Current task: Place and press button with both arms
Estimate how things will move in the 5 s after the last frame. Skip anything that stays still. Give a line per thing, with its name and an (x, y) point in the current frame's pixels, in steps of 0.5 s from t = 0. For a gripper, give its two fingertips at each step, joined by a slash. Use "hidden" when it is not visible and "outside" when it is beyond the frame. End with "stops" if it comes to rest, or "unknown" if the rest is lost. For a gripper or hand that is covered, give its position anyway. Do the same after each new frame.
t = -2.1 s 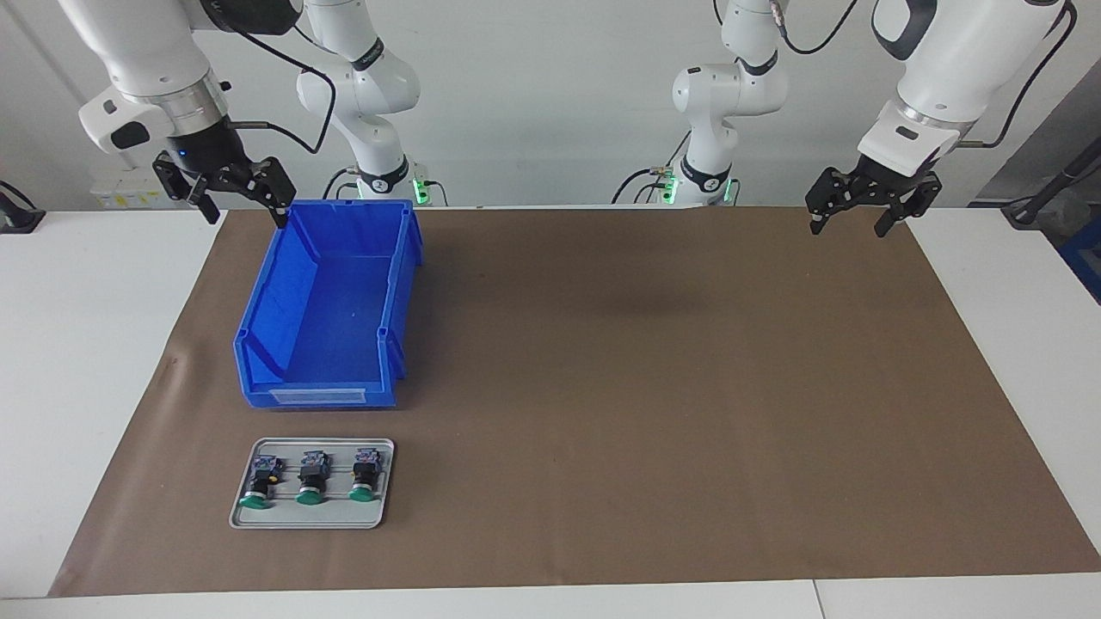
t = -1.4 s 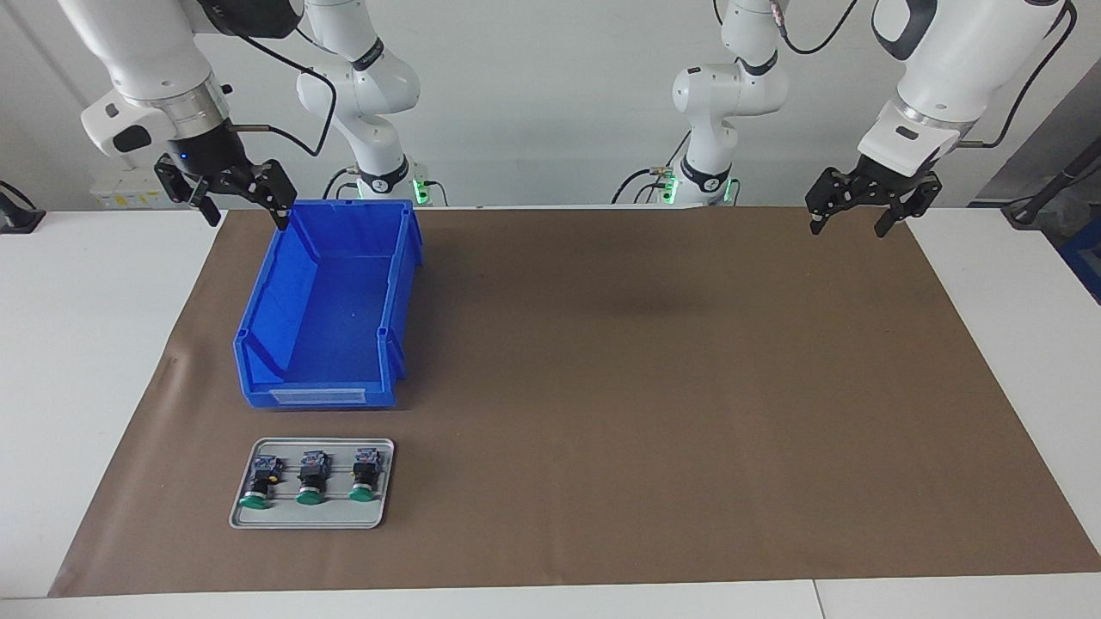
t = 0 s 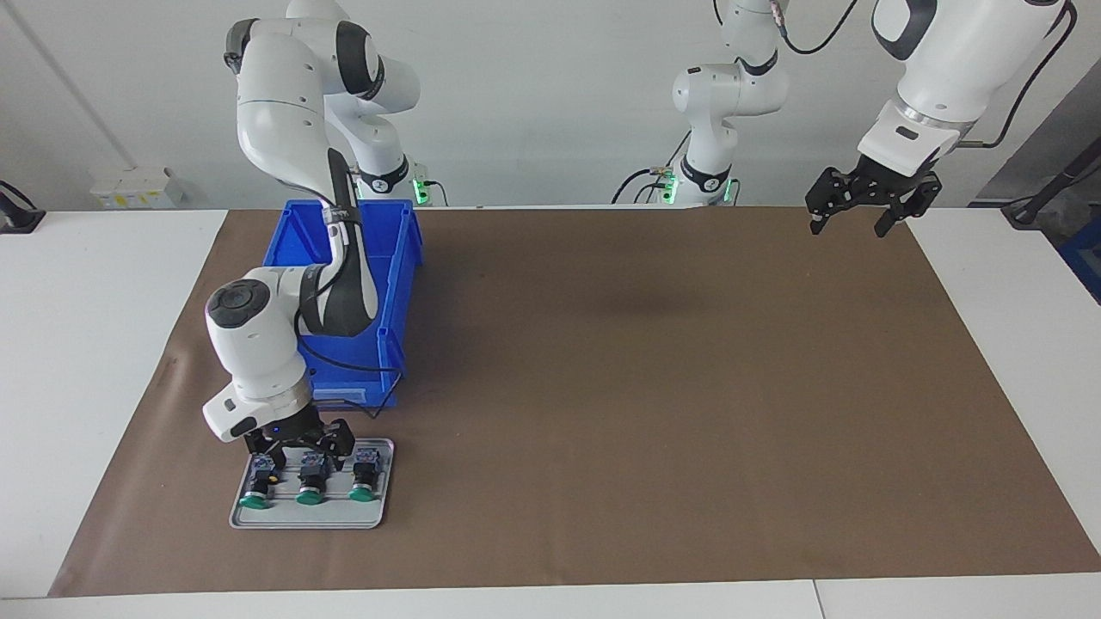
green push button: (313, 476) (314, 477) (314, 478) (314, 475) (299, 436) (432, 379) (500, 366) (568, 353) (631, 341) stops
robot's right gripper: (283, 466)/(337, 466) (289, 474)/(332, 474) (297, 478)/(323, 478) (303, 478)/(327, 478) (299, 420)/(315, 434) (447, 360)/(454, 380) (571, 324)/(574, 341) (633, 335)/(636, 350) (634, 335)/(637, 349) (632, 335)/(639, 357) (615, 324)/(636, 353)

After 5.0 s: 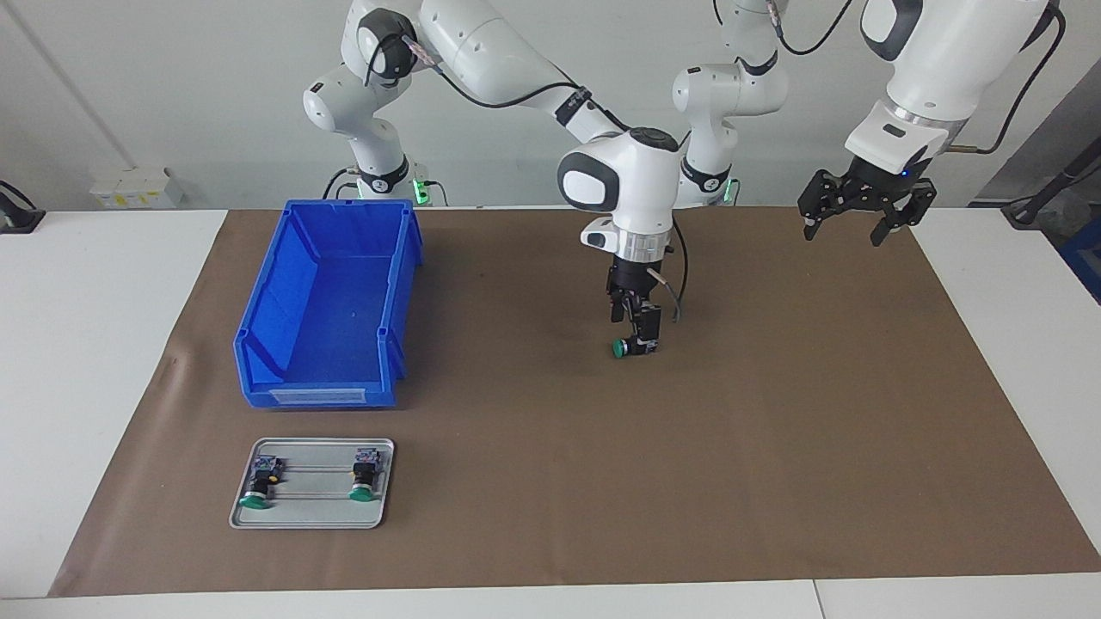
green push button: (635, 346) (635, 346) (635, 346) (635, 346) (634, 346) (633, 346) (632, 347) (630, 351) (654, 358) (680, 365) (680, 361)
robot's left gripper: (812, 235)/(875, 239) (759, 247)/(819, 269) (715, 271)/(751, 306) (646, 301)/(669, 335) (625, 328)/(643, 362) (612, 339)/(629, 372) (611, 341)/(625, 368) (615, 350)/(624, 366) (643, 359)/(654, 375) (669, 365)/(681, 383) (666, 359)/(678, 377)
robot's right gripper: (617, 324)/(637, 353) (470, 323)/(507, 351) (296, 291)/(351, 307) (200, 216)/(260, 226) (208, 228)/(270, 238) (228, 232)/(292, 239) stops

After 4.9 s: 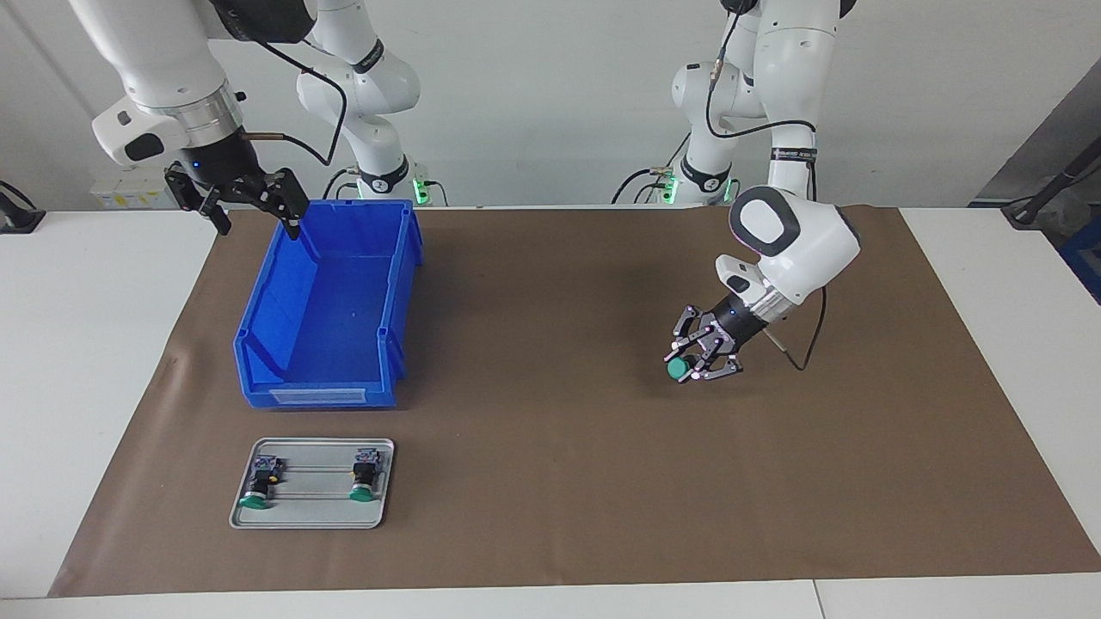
green push button: (683, 366) (673, 348) (672, 329) (665, 321) stops
robot's left gripper: (671, 364)/(683, 382) (656, 344)/(667, 361) (671, 321)/(683, 337) (658, 307)/(670, 322) (658, 312)/(670, 327) (656, 301)/(679, 332) (671, 290)/(690, 323) (711, 287)/(729, 324) (728, 274)/(749, 311) (723, 287)/(729, 294) (715, 299)/(716, 300)

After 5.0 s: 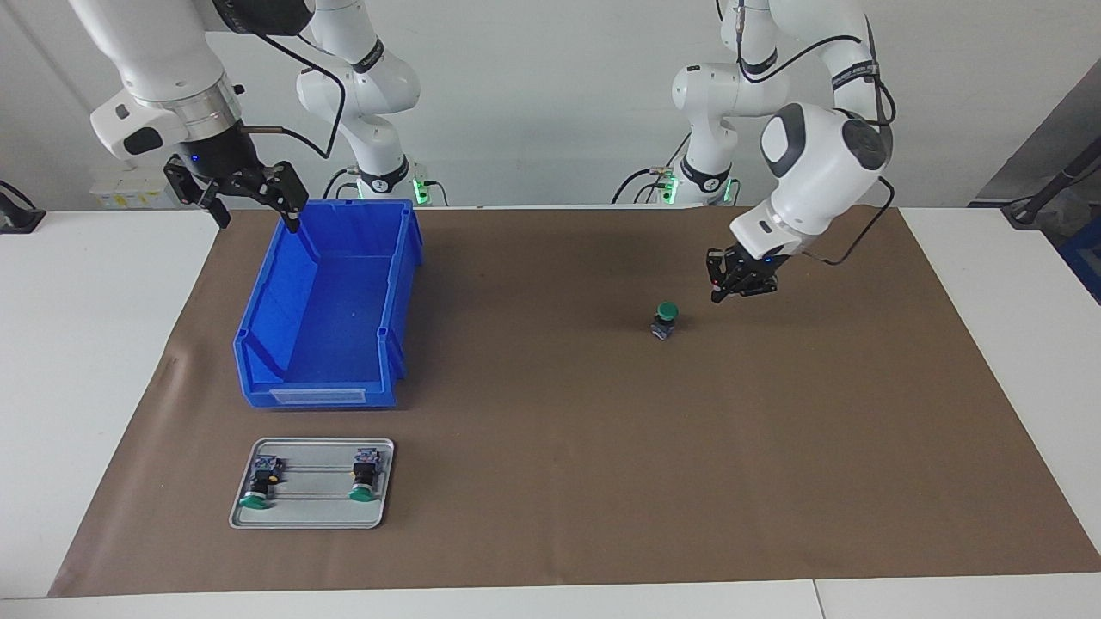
robot's left gripper: (716, 299)/(716, 299) (688, 306)/(689, 306) (668, 316)/(668, 316) (667, 320)/(667, 320) (682, 308)/(696, 311) (750, 292)/(803, 298) (799, 245)/(861, 250) (820, 224)/(880, 227) stops
robot's right gripper: (228, 223)/(292, 227) (228, 223)/(293, 227) (228, 222)/(292, 227) (226, 222)/(291, 227) (234, 219)/(295, 229) (285, 216)/(347, 224) (475, 255)/(527, 272) (609, 292)/(651, 313) (650, 306)/(692, 323) (650, 310)/(690, 325) (644, 314)/(683, 330)

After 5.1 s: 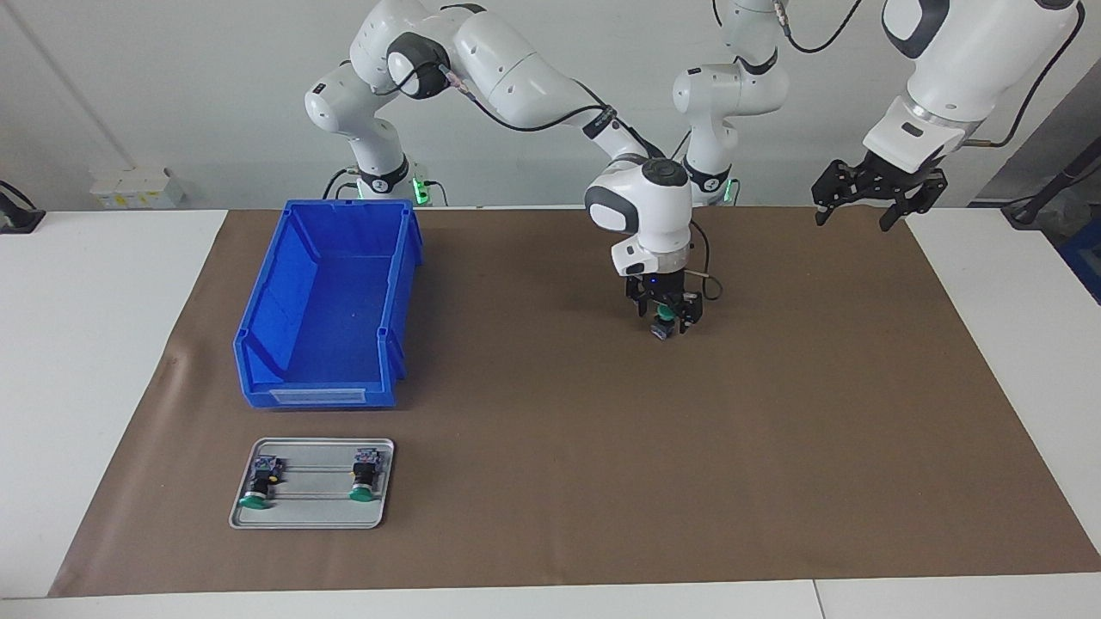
green push button: (664, 320) (659, 320) (621, 310) (510, 301) (345, 307) (323, 323) (330, 335) stops
robot's right gripper: (645, 316)/(683, 331) (653, 322)/(671, 330) (637, 317)/(657, 325) (488, 299)/(513, 306) (328, 310)/(354, 312) (314, 330)/(337, 331) (325, 339)/(347, 339) (312, 338)/(358, 340) (278, 305)/(333, 311) (225, 223)/(287, 232) (217, 196)/(279, 206)

